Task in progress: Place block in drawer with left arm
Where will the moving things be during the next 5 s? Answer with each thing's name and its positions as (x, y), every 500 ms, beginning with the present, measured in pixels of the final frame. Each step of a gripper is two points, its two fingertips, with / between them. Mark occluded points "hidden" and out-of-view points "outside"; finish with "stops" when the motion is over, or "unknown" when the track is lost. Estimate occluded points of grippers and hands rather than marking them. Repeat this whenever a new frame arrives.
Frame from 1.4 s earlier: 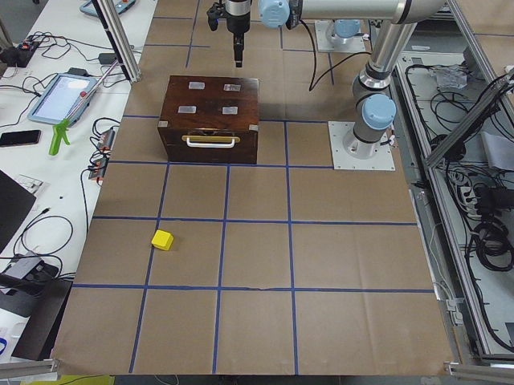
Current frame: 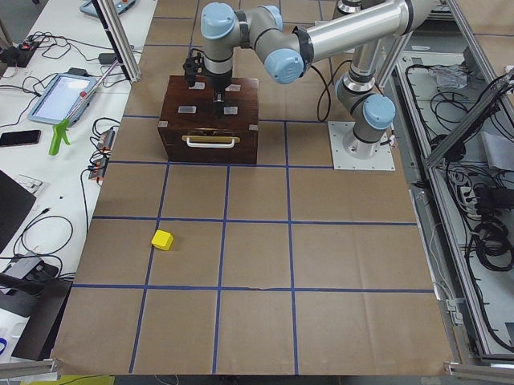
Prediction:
wooden drawer with white handle: (210, 128) (210, 128) (210, 128) (210, 128) (210, 128) (210, 128) (210, 128) (209, 132) (209, 137) (209, 141) (208, 144)
robot's left gripper: (220, 118)/(220, 97) (213, 141)/(215, 117) (212, 152)/(215, 127) (214, 157)/(216, 133) (215, 162)/(216, 138) (214, 166)/(216, 143) (214, 168)/(215, 145) (213, 172)/(215, 149) (214, 178)/(215, 155) (215, 186)/(216, 162) (215, 191)/(217, 167)

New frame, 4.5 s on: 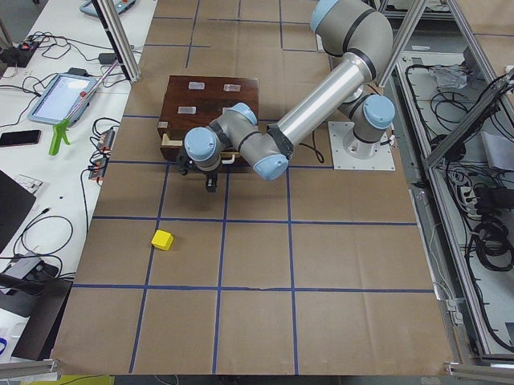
wooden drawer with white handle: (209, 140) (208, 144) (208, 148) (208, 150) (208, 153) (207, 157) stops
robot's left gripper: (215, 185)/(216, 162) (215, 190)/(217, 167) (213, 195)/(215, 171) (212, 198)/(215, 174) (215, 206)/(218, 182) (214, 209)/(217, 184) (205, 210)/(209, 185) (194, 218)/(199, 193) (175, 236)/(181, 210) (167, 246)/(173, 220) (165, 246)/(172, 221)

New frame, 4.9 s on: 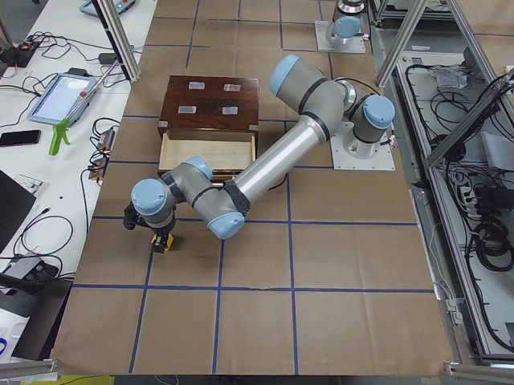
yellow block: (162, 240) (162, 241) (161, 241) (160, 239) (164, 232) (174, 221) (185, 200) (197, 172) (209, 144) (213, 137) (214, 141)
robot's left gripper: (165, 245)/(172, 220) (164, 251)/(171, 227) (162, 255)/(170, 231) (161, 252)/(169, 233) (157, 243)/(163, 229) (168, 233)/(174, 220) (190, 212)/(196, 198) (209, 184)/(212, 170) (215, 148)/(217, 135) (218, 143)/(219, 131) (217, 149)/(218, 137)

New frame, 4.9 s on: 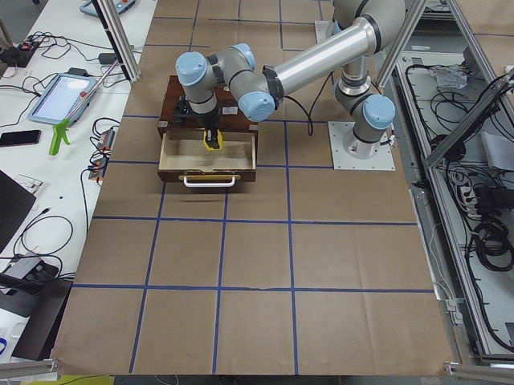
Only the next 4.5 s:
yellow block: (213, 140) (220, 145) (227, 151) stops
robot's left gripper: (217, 148)/(218, 136) (216, 152)/(217, 139) (212, 150)/(213, 129) (214, 138)/(214, 117) (217, 113)/(215, 94) (222, 83)/(219, 65) (229, 69)/(229, 53) (239, 70)/(240, 54) stops

